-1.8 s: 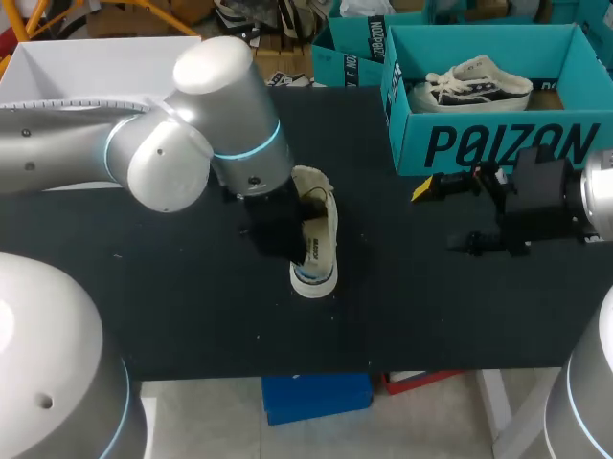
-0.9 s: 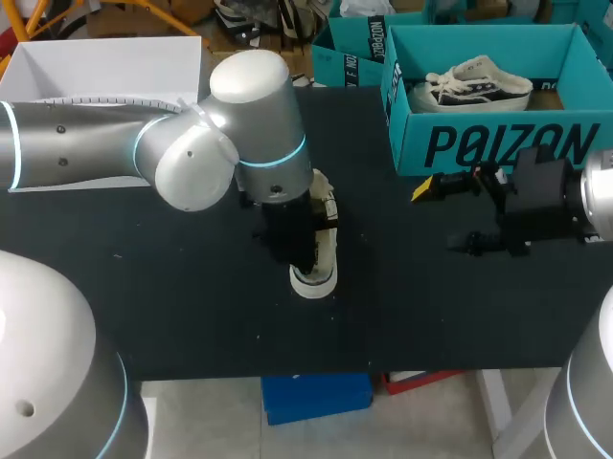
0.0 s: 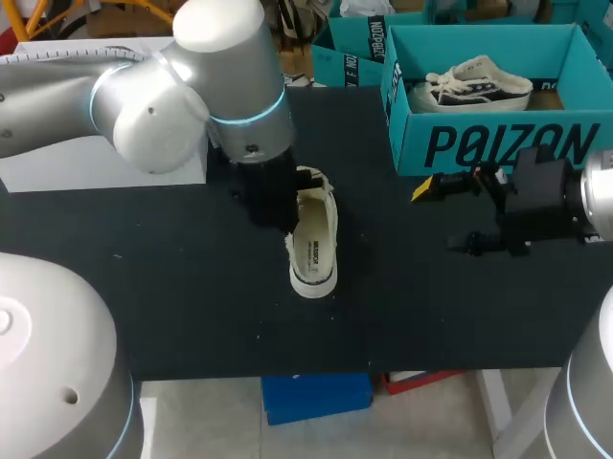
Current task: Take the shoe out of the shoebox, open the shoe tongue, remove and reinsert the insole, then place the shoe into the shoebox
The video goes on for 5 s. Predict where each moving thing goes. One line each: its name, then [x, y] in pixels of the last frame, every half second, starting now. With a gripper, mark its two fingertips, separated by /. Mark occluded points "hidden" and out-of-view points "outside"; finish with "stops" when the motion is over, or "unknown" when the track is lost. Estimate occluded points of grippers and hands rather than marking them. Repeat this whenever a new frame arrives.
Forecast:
robot's left gripper: [291, 230]/[291, 230] [279, 215]/[274, 216] [288, 205]/[251, 214] [266, 180]/[260, 184] [270, 169]/[270, 169] [296, 166]/[296, 166] [313, 178]/[313, 178] [310, 193]/[310, 193] [311, 204]/[311, 204] [315, 215]/[315, 215] [317, 193]/[316, 194]

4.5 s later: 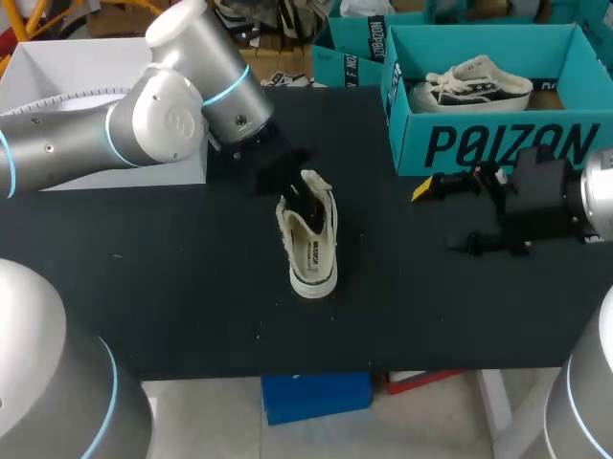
black and white canvas sneaker: [310, 232] [310, 232] [310, 232] [310, 232] [310, 232] [310, 232] [310, 232] [310, 232] [311, 220] [312, 200] [311, 162]
white insole with blue underside: [310, 238] [310, 238] [310, 238] [310, 238] [310, 238] [310, 238] [310, 238] [310, 238] [311, 226] [312, 206] [312, 169]
robot's left gripper: [315, 215]/[315, 215] [317, 193]/[316, 194] [296, 186]/[278, 193] [283, 210]/[261, 215] [289, 215]/[267, 219] [290, 224]/[269, 226] [294, 233]/[273, 235] [293, 236]/[276, 237] [292, 236]/[291, 236] [293, 209]/[292, 210] [294, 157]/[293, 158]

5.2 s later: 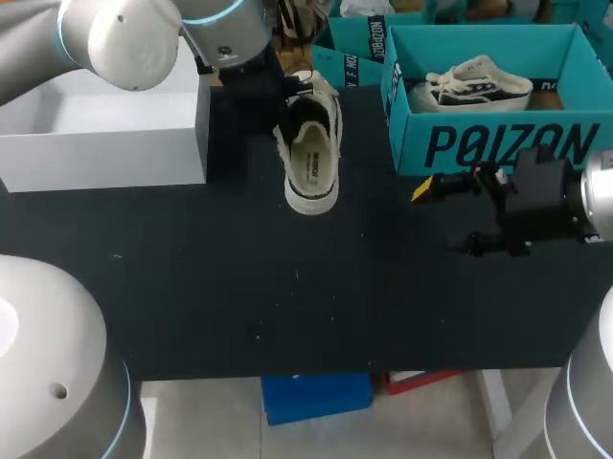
black and white canvas sneaker: [310, 142] [303, 138] [259, 89] [216, 40] [173, 33] [131, 54] [95, 70] [98, 80] [93, 100] [95, 116] [95, 123]
robot's left gripper: [290, 141]/[289, 142] [283, 136]/[282, 137] [277, 81]/[276, 82] [220, 26]/[219, 27] [146, 37]/[145, 38] [111, 64]/[111, 66] [108, 72]/[108, 74] [106, 84]/[106, 86] [98, 108]/[98, 109] [101, 130]/[101, 131] [102, 137]/[102, 138]

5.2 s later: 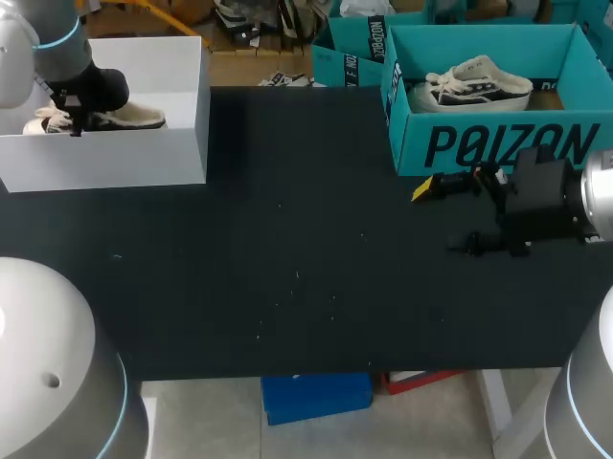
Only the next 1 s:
black and white canvas sneaker: [95, 123] [98, 138] [99, 141]
robot's left gripper: [101, 136]/[101, 138] [102, 129]/[100, 135] [101, 103]/[99, 114]

